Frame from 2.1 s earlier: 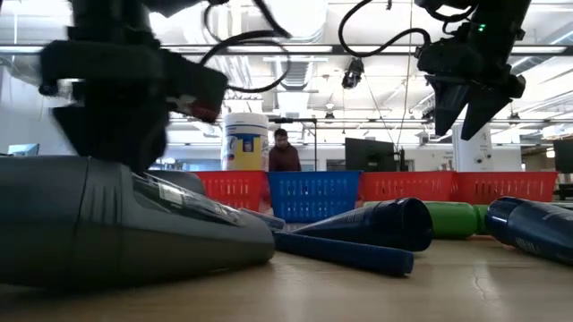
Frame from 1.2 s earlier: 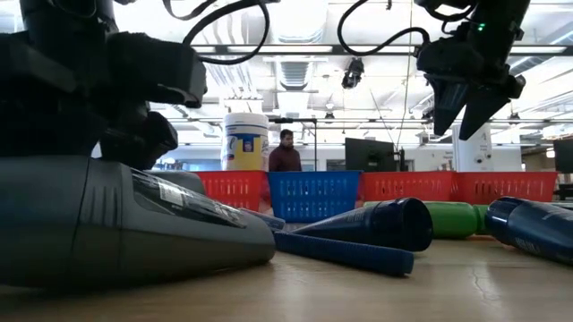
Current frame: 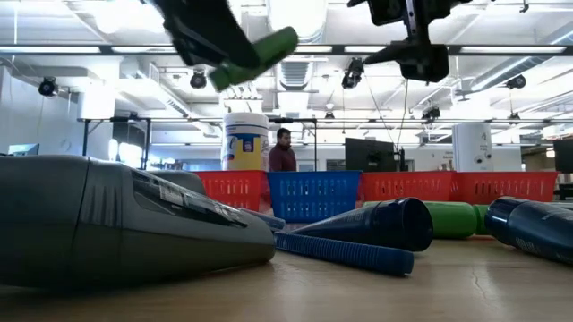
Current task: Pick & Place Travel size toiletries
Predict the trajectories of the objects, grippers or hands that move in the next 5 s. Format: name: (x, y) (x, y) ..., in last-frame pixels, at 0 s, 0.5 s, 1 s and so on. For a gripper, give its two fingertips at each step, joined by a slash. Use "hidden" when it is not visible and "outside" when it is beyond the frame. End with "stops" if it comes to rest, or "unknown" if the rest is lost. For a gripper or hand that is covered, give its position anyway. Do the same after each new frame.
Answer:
small green bottle: (255, 58) (295, 59) (335, 60) (343, 49) (343, 55) (376, 104) (400, 145) (391, 153) (382, 162) (377, 167) hidden
robot's left gripper: (257, 74)/(260, 64) (303, 75)/(308, 67) (331, 73)/(338, 66) (338, 63)/(346, 55) (337, 66)/(346, 55) (287, 82)/(299, 63) (272, 77)/(282, 57) (266, 81)/(277, 62) (261, 81)/(272, 62) (261, 82)/(271, 64) (259, 83)/(268, 67)
robot's right gripper: (349, 9)/(363, 63) (345, 9)/(367, 68) (347, 13)/(366, 65) (349, 22)/(363, 59) (352, 42)/(358, 58) (390, 101)/(399, 112) (400, 136)/(406, 144) (392, 146)/(391, 152) (381, 159)/(380, 166) (375, 162)/(373, 167) (387, 118)/(386, 127)

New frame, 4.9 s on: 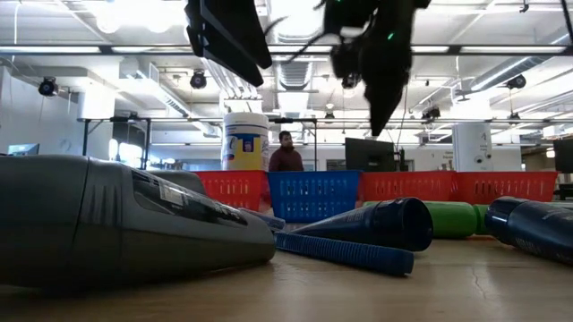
small green bottle: hidden hidden hidden hidden hidden hidden hidden (427, 122) (406, 163) hidden hidden
robot's left gripper: (259, 83)/(269, 66) (251, 94)/(256, 80) (233, 110)/(224, 106) (235, 102)/(223, 99) (234, 81)/(226, 75) (223, 100)/(212, 97) (223, 98)/(211, 96) (220, 79)/(210, 73) stops
robot's right gripper: (374, 131)/(375, 137) (499, 124)/(505, 144) (571, 162)/outside (567, 202)/outside outside outside (548, 197)/outside (392, 129)/(414, 138) (382, 163)/(404, 169) (365, 144)/(394, 156) (445, 150)/(450, 168)

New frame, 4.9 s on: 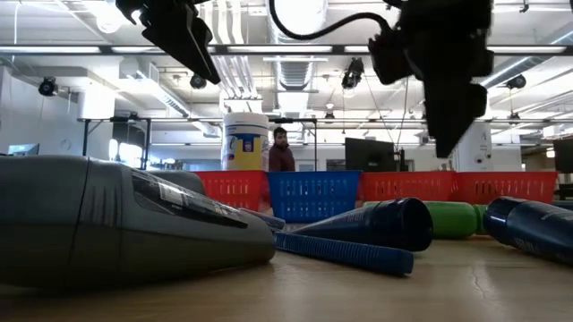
small green bottle: (429, 220) (427, 220) (423, 218) (417, 220) (415, 221) (415, 222) (416, 222) (404, 157) (384, 148) hidden hidden
blue disposable razor: (324, 250) (324, 250) (324, 250) (331, 249) (336, 247) stops
robot's left gripper: (217, 81)/(209, 76) (215, 84)/(207, 78) (212, 86)/(205, 79) (211, 88)/(202, 81) (209, 91)/(200, 85) (209, 91)/(200, 85) (209, 91)/(200, 85) (209, 91)/(200, 85) (212, 89)/(204, 83) (241, 72)/(233, 64) (288, 94)/(270, 82)
robot's right gripper: (432, 138)/(441, 158) (460, 200)/(457, 206) (437, 220)/(431, 220) (406, 187)/(406, 193) (393, 123)/(397, 129) (402, 190)/(425, 204) (391, 239)/(427, 238) (401, 205)/(413, 207) (372, 144)/(389, 148) (374, 159)/(403, 165) (383, 108)/(420, 122)

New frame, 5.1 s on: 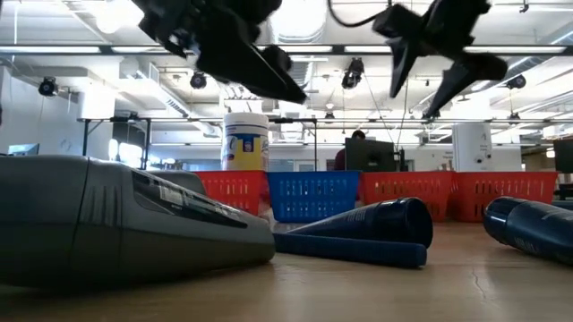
dark blue tube: (369, 225) (369, 225) (369, 225) (367, 226) (340, 120) (314, 106) (302, 147) hidden hidden hidden hidden
blue disposable razor: (337, 247) (337, 247) (337, 247) (333, 233) (299, 236) (292, 237) stops
robot's left gripper: (304, 101)/(284, 89) (371, 131)/(338, 116) (429, 198)/(395, 195) (423, 235)/(397, 241) (383, 142)/(371, 140) (307, 146)/(317, 141) (314, 158)/(326, 148) (310, 160)/(329, 145) (310, 130)/(321, 112) (250, 136)/(253, 120) (204, 111)/(199, 89)
robot's right gripper: (392, 100)/(429, 115) (412, 84)/(450, 105) (417, 87)/(450, 106) (418, 88)/(448, 105) (420, 88)/(446, 104) (419, 88)/(445, 103) (416, 85)/(449, 103) (411, 75)/(448, 100) (471, 92)/(522, 127) outside outside

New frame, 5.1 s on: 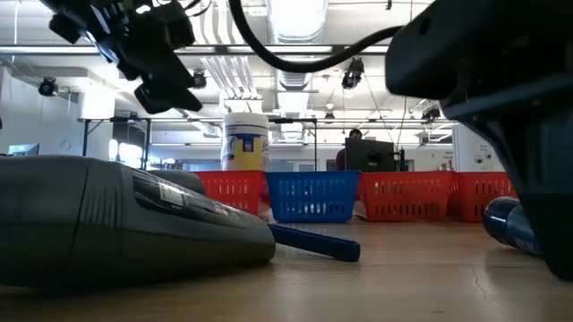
dark blue tube: (544, 231) (524, 189) hidden hidden hidden hidden hidden hidden (350, 30) (336, 84) (309, 132)
robot's left gripper: (200, 106)/(195, 83) (193, 96)/(179, 72) (213, 18)/(174, 18) outside/(272, 0) outside outside outside outside (330, 31)/(315, 36) (300, 100)/(300, 104) (285, 116)/(275, 126)
robot's right gripper: outside (558, 242)/outside outside outside outside outside outside outside outside outside outside

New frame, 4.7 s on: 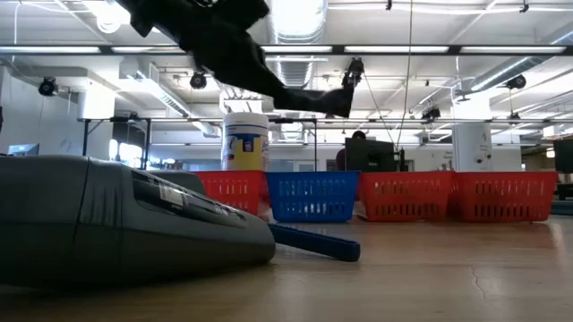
dark blue tube: (313, 101) (306, 153) (305, 166) hidden hidden hidden hidden hidden hidden hidden hidden
robot's left gripper: (288, 95)/(286, 95) (288, 133)/(278, 143) (292, 150)/(281, 161) (290, 135)/(279, 152) (240, 93)/(233, 92) (177, 106)/(156, 89) (142, 106)/(115, 85) (147, 60)/(122, 31) (154, 40)/(129, 8) stops
robot's right gripper: outside outside outside outside outside outside/(488, 15) outside/(442, 9) outside outside outside outside

